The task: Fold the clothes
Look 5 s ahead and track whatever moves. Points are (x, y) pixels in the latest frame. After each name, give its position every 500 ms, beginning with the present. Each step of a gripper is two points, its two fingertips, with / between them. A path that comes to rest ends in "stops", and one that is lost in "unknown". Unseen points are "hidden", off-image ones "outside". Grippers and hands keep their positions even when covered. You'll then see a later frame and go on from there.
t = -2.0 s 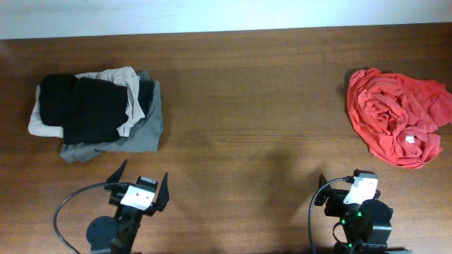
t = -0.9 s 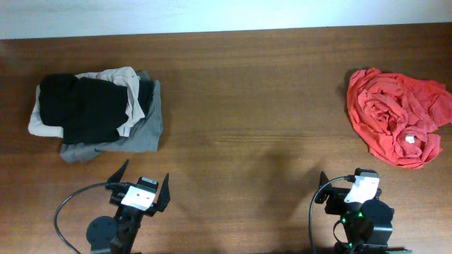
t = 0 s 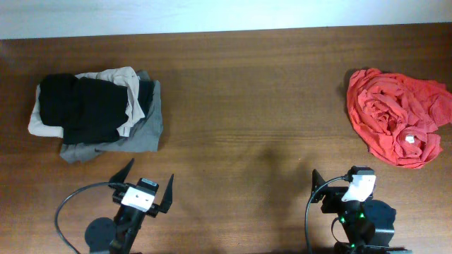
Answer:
robot's left gripper: (135, 161)/(172, 177) (122, 136)/(163, 151) (130, 102)/(168, 117) (133, 108)/(169, 118) stops
robot's right gripper: (315, 171)/(348, 171) (320, 146)/(354, 150) (320, 115)/(350, 127) (403, 109)/(422, 132) (393, 123)/(407, 141) (407, 127)/(419, 148) (418, 111)/(428, 135) (412, 115)/(422, 136) (409, 126)/(416, 143) (424, 117)/(428, 139) (411, 130)/(412, 135)

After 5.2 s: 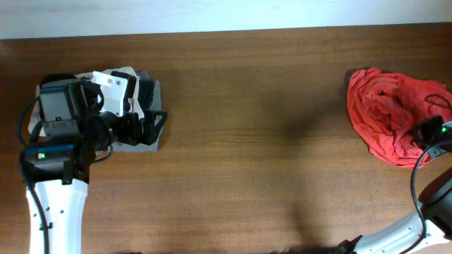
red printed T-shirt: (398, 116) (403, 105) (368, 112) (322, 113) (312, 118) (310, 119) (311, 119) (314, 117) (316, 117) (318, 118) (305, 120)
robot's left gripper: (133, 106)/(168, 115) (133, 105)/(168, 114) (134, 105)/(169, 114) (170, 100)/(190, 113) (235, 99)/(253, 139) (253, 79)/(270, 121) (271, 102)/(281, 143) (279, 121)/(283, 144) (284, 126)/(287, 145) (290, 134)/(290, 134) (254, 118)/(254, 118)
robot's right gripper: (411, 131)/(411, 131) outside (399, 8)/(400, 8) (357, 19)/(357, 19) (333, 26)/(333, 26) (327, 42)/(328, 42) (330, 39)/(330, 39) (335, 32)/(336, 32) (333, 33)/(333, 33) (346, 35)/(346, 35) (369, 23)/(372, 23)

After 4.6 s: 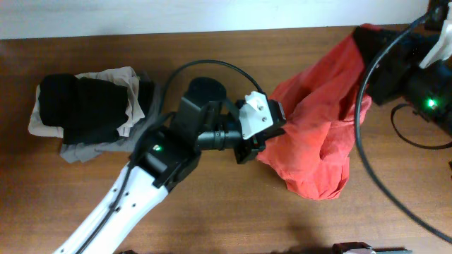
red printed T-shirt: (318, 119) (302, 120) (295, 128) (383, 127) (339, 127) (277, 134) (271, 141) (263, 145) (259, 145) stops
robot's left gripper: (288, 132)/(288, 132) (251, 117)/(251, 117) (252, 112)/(252, 112) (327, 135)/(327, 135) (258, 116)/(258, 116) (216, 125)/(216, 125) (208, 124)/(208, 124) (176, 119)/(176, 119) (170, 114)/(170, 114) (166, 111)/(166, 111) (161, 108)/(162, 108)
robot's right gripper: (359, 32)/(359, 31) (363, 26)/(365, 26) (377, 32)/(378, 32) outside outside (279, 30)/(302, 27) (284, 60)/(312, 57) (284, 91)/(310, 90) (277, 102)/(301, 100) (255, 124)/(277, 117) (248, 130)/(272, 128)

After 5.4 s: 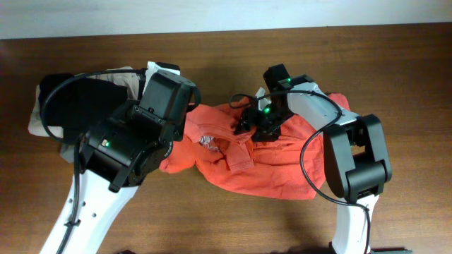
red printed T-shirt: (259, 146) (258, 142) (254, 135) (252, 133) (251, 133) (257, 131) (264, 127) (271, 124) stops
robot's left gripper: (161, 108)/(163, 108) (161, 108)/(163, 108) (162, 107)/(164, 108) (152, 106)/(182, 110) (147, 97)/(194, 102) (150, 98)/(196, 103) (150, 98)/(196, 103) (154, 98)/(199, 104) (197, 91)/(228, 107) (233, 98)/(244, 110) (238, 92)/(257, 113)
robot's right gripper: (235, 133)/(252, 140) (251, 107)/(251, 107) (208, 64)/(209, 63) (262, 81)/(285, 86) (272, 117)/(291, 131) (283, 108)/(284, 109) (299, 68)/(299, 68) (307, 52)/(326, 60) (307, 118)/(317, 125) (303, 147)/(309, 150) (303, 154)/(308, 157)

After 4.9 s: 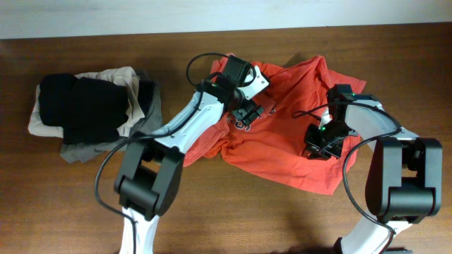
red printed T-shirt: (272, 123) (272, 123) (270, 121) (263, 116) (263, 116) (263, 116) (261, 116) (254, 116) (254, 116) (262, 118) (278, 123)
robot's left gripper: (237, 90)/(257, 112) (243, 92)/(249, 99) (215, 55)/(215, 55) (163, 59)/(194, 63) (193, 97)/(215, 106) (202, 124)/(214, 128) (192, 111)/(192, 111) (147, 96)/(153, 96) (141, 102)/(164, 102) (156, 105)/(178, 106) (156, 105)/(178, 106)
robot's right gripper: (303, 154)/(308, 157) (303, 154)/(308, 157) (307, 157)/(312, 160) (310, 158)/(315, 160) (296, 143)/(304, 146) (287, 140)/(296, 143) (315, 150)/(316, 151) (346, 148)/(347, 148) (319, 143)/(327, 147) (300, 158)/(300, 158) (343, 158)/(343, 158)

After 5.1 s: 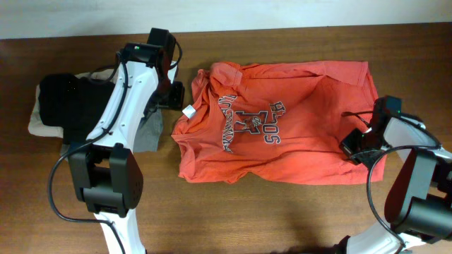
robot's left gripper: (157, 107)/(179, 108) (165, 92)/(186, 96) (144, 108)/(178, 114) (177, 174)/(204, 179) (193, 170)/(205, 172) (180, 172)/(204, 175) (193, 179)/(193, 179) (199, 122)/(199, 122) (191, 136)/(191, 136) (194, 153)/(194, 153) (197, 118)/(197, 118)
robot's right gripper: (344, 158)/(344, 158) (331, 136)/(338, 142) (336, 128)/(352, 138) (337, 130)/(353, 140) (338, 131)/(355, 141) stops

